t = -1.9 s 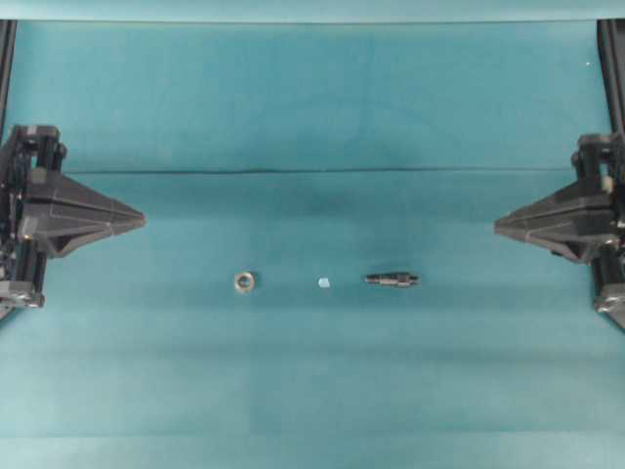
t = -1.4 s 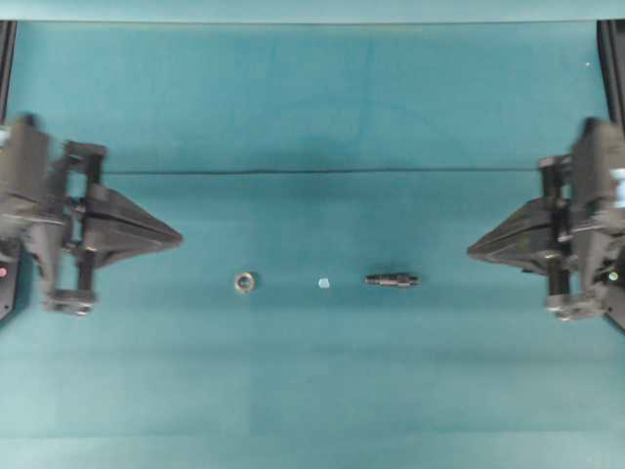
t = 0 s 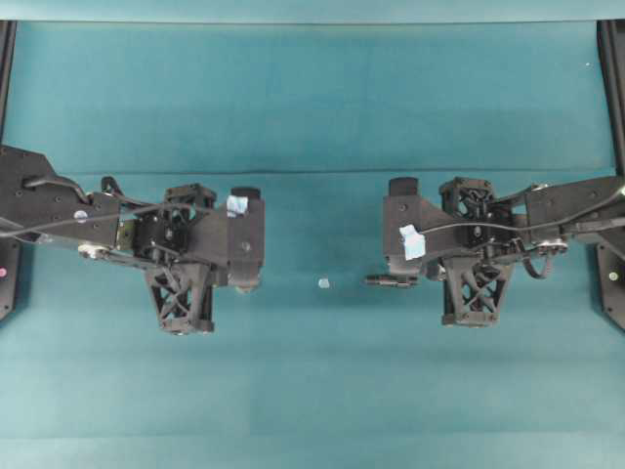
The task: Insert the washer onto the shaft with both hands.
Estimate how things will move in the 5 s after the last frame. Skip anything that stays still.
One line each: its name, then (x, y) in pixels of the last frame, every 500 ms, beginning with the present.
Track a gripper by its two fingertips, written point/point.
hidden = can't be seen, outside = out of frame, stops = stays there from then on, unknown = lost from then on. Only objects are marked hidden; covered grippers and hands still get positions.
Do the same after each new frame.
robot's left gripper: (244, 281)/(244, 282) (245, 270)/(244, 298) (251, 259)/(246, 316) (254, 262)/(250, 318) (250, 255)/(248, 309) (251, 256)/(249, 309) (254, 260)/(252, 313) stops
robot's right gripper: (424, 269)/(424, 268) (411, 287)/(411, 250) (407, 298)/(405, 234) (403, 302)/(402, 241) (404, 305)/(402, 245) (403, 306)/(402, 246) (407, 307)/(405, 247) (406, 308)/(404, 248) (403, 307)/(401, 248) stops

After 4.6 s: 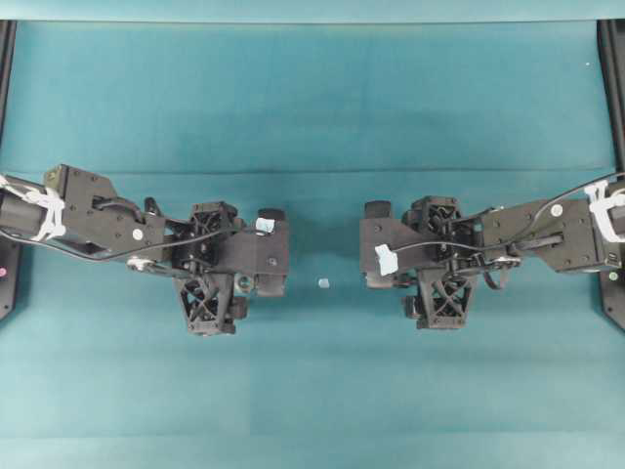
silver metal washer: (244, 282) (244, 282) (244, 282) (244, 282) (244, 282) (244, 282) (244, 282) hidden (260, 278) (272, 274) (290, 268)
dark metal shaft: (393, 280) (393, 280) (393, 280) (393, 279) (392, 276) (392, 275) (394, 280) (392, 284) (381, 282) (366, 280) (351, 279)
robot's left gripper: (257, 260)/(255, 314) (257, 260)/(255, 314) (257, 280)/(256, 301) (257, 280)/(256, 301) (257, 280)/(256, 301) (257, 281)/(256, 302) (257, 282)/(256, 303) (261, 282)/(260, 303) (266, 272)/(265, 294) (283, 264)/(282, 288) (297, 256)/(297, 280)
robot's right gripper: (403, 304)/(401, 245) (403, 301)/(402, 248) (406, 283)/(406, 269) (404, 282)/(404, 270) (403, 274)/(402, 269) (402, 280)/(402, 274) (401, 286)/(401, 280) (401, 286)/(401, 280) (394, 285)/(394, 279) (374, 283)/(374, 277) (362, 283)/(362, 277)

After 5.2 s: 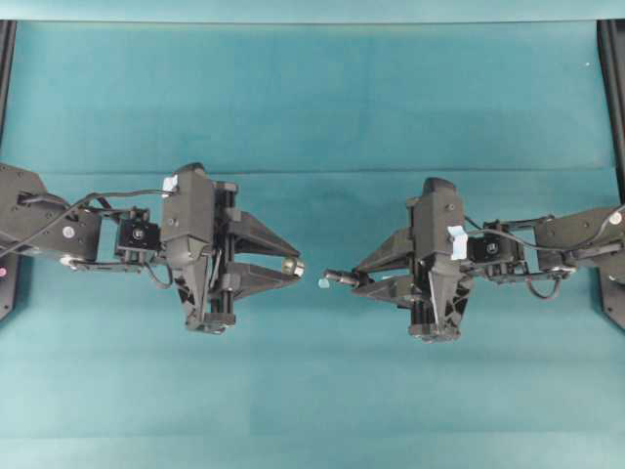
silver metal washer: (293, 267) (297, 269) (301, 272) (306, 273) (314, 276) (323, 278) (326, 280) (328, 282) (330, 284) stops
dark metal shaft: (349, 278) (339, 279) (333, 279) (328, 279) (325, 278) (321, 278) (323, 280) (324, 282) (326, 284) (328, 286) (330, 287)
robot's left gripper: (298, 255)/(298, 279) (302, 257)/(302, 281) (308, 259)/(307, 283) (312, 261)/(312, 284) (318, 266)/(318, 290) (326, 270)/(326, 293) (332, 273)/(332, 297) (334, 274)/(335, 297) (333, 255)/(337, 312) (326, 253)/(330, 306) (290, 253)/(292, 306)
robot's right gripper: (360, 283)/(360, 276) (352, 283)/(352, 276) (343, 283)/(343, 277) (340, 283)/(341, 276) (334, 282)/(334, 276) (333, 282)/(333, 276) (334, 283)/(334, 277) (335, 287)/(335, 280) (335, 288)/(335, 282) (336, 289)/(336, 283) (341, 290)/(341, 284)

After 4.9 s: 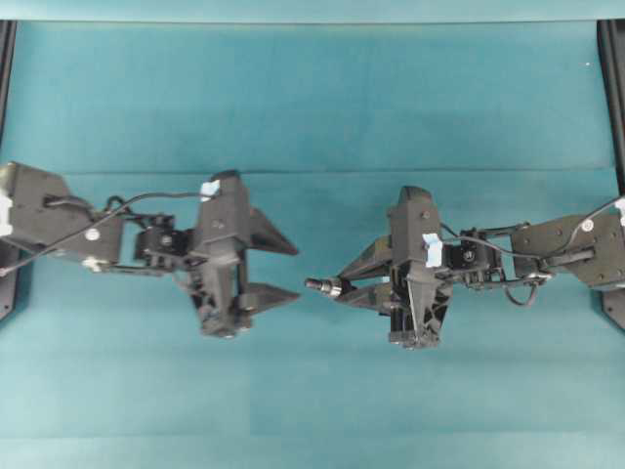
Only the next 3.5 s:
robot's left gripper: (299, 252)/(302, 305) (273, 262)/(273, 316) stops

